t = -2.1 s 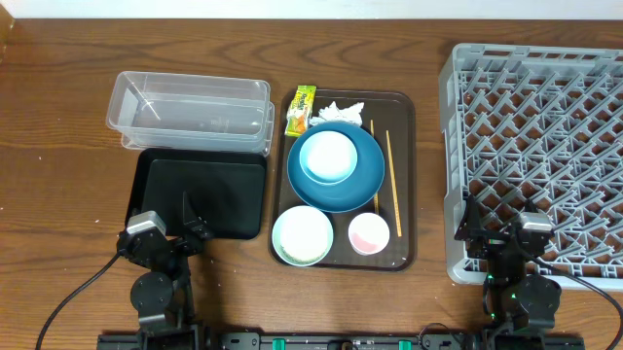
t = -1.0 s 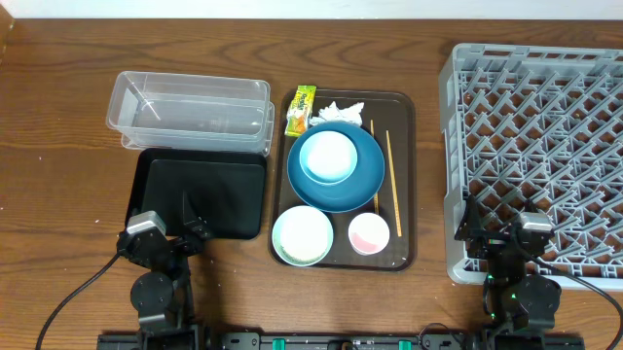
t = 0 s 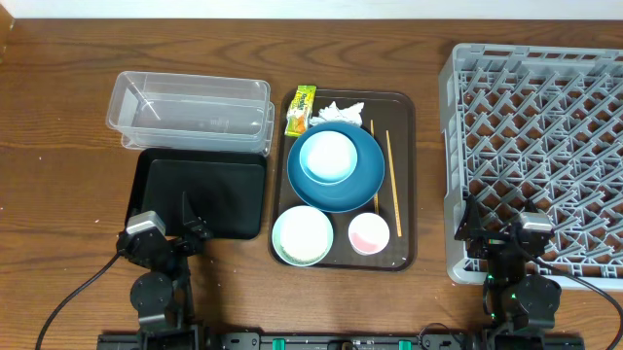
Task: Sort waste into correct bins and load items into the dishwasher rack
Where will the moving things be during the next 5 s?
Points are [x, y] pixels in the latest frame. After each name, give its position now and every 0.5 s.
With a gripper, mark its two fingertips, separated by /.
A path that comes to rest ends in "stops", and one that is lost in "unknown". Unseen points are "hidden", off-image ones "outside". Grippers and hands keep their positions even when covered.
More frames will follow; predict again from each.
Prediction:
pink cup: [369, 233] [369, 233] [369, 233] [369, 233] [369, 233] [369, 233] [369, 233] [369, 234] [366, 232] [356, 210] [347, 187]
robot's left gripper: [138, 209]/[186, 194] [166, 194]/[214, 193] [182, 179]/[232, 191] [204, 139]/[247, 151] [168, 174]/[217, 166] [222, 188]/[268, 197] [318, 207]/[353, 234] [348, 220]/[365, 233] [355, 224]/[356, 225] [330, 175]/[331, 175] [316, 160]/[316, 160]
robot's right gripper: [472, 195]/[526, 201] [457, 198]/[504, 199] [458, 203]/[510, 199] [451, 183]/[501, 187] [402, 193]/[442, 188] [394, 181]/[431, 180] [454, 169]/[491, 184] [451, 179]/[493, 194] [450, 179]/[494, 194] [437, 181]/[477, 187] [385, 194]/[402, 154]

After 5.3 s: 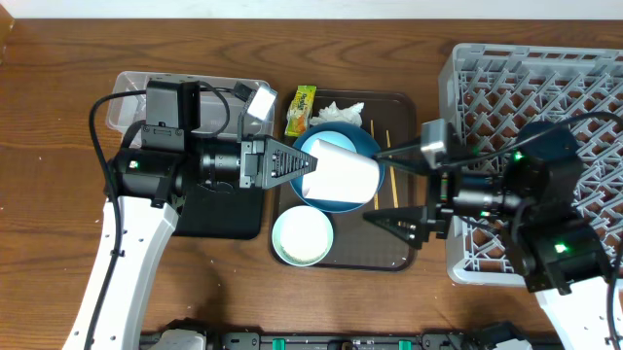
pink cup: [341, 174] [345, 171] [436, 191] [525, 215] [529, 222] [518, 222] hidden hidden [518, 222] stops
robot's left gripper: [317, 163]/[317, 163] [317, 163]/[318, 165] [297, 146]/[318, 153] [291, 147]/[316, 153] [290, 149]/[316, 154] [290, 153]/[315, 157] [198, 154]/[247, 151] [147, 161]/[208, 149] stops
robot's right gripper: [362, 214]/[369, 161] [341, 198]/[346, 167] [424, 204]/[452, 197] [531, 229]/[561, 252] [510, 209]/[540, 230] [478, 182]/[514, 201] [357, 173]/[390, 164] [337, 145]/[360, 142] [353, 164]/[353, 164] [368, 153]/[368, 153] [556, 171]/[556, 171]

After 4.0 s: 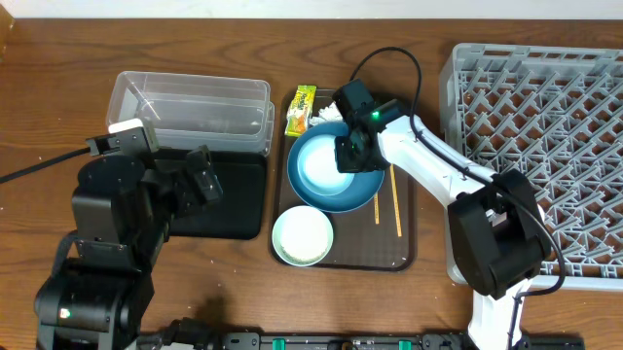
light blue bowl: [325, 165] hidden hidden hidden hidden hidden [588, 135] [584, 137] stops
robot's right gripper: [353, 164]/[353, 164] [368, 153]/[368, 153] [556, 171]/[556, 171] outside outside outside [590, 121]/[606, 120] [478, 95]/[496, 94] [364, 159]/[377, 158] [382, 155]/[401, 156] [378, 167]/[378, 167]

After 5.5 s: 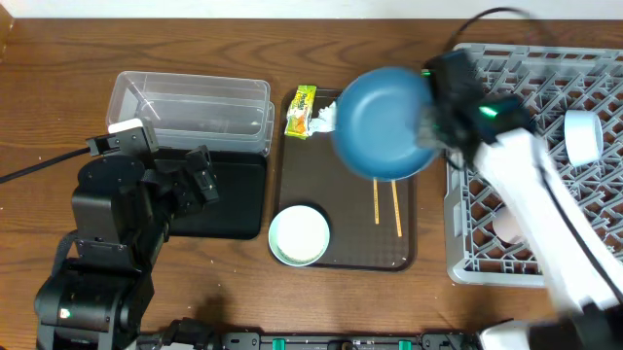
dark blue plate: [387, 123] [596, 64] hidden hidden [587, 121] stops
wooden chopstick: [375, 172] [375, 172] [375, 172] [375, 172] [375, 172] [375, 172] [375, 172] [375, 172] [375, 172] [406, 159] [457, 138]
robot's right gripper: [447, 129]/[447, 129] outside outside outside outside [582, 75]/[615, 68] [386, 117]/[413, 106] [352, 173]/[371, 172] [373, 175]/[382, 176] [376, 173]/[376, 173] [458, 136]/[458, 136]

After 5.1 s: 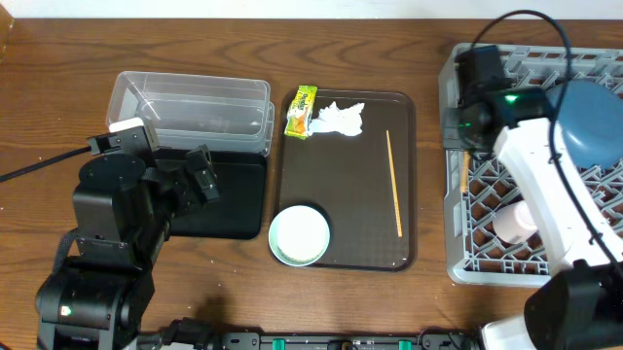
wooden chopstick: [393, 184] [393, 184] [393, 184] [391, 182] [436, 155] [477, 139] [478, 141] hidden hidden hidden hidden
robot's right gripper: [473, 137]/[473, 137] [457, 145]/[475, 146] [379, 163]/[401, 161] [387, 187]/[390, 187] [401, 176]/[401, 176] [488, 137]/[488, 137] [467, 141]/[488, 142] [430, 146]/[463, 140] [360, 173]/[406, 154] [379, 172]/[428, 166] [481, 190]/[549, 184]

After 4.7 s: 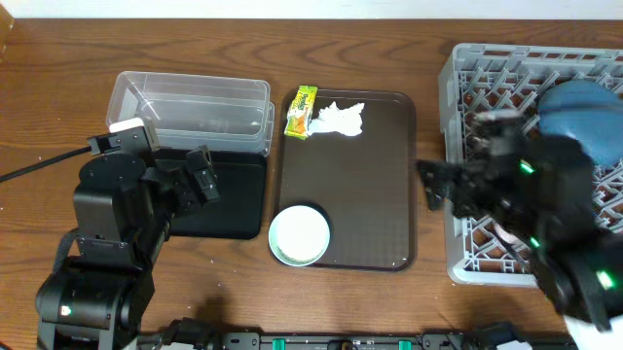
robot's left gripper: [147, 161]/[207, 148] [147, 161]/[207, 148] [147, 161]/[207, 148] [147, 161]/[207, 148] [147, 161]/[207, 148] [202, 145]/[253, 136] [275, 121]/[321, 130] [310, 112]/[350, 125] [328, 101]/[366, 121] [333, 127]/[348, 135] [313, 97]/[314, 98]
robot's right gripper: [423, 164]/[479, 155] [492, 207]/[559, 207] [474, 193]/[533, 194] [469, 194]/[522, 196] stops

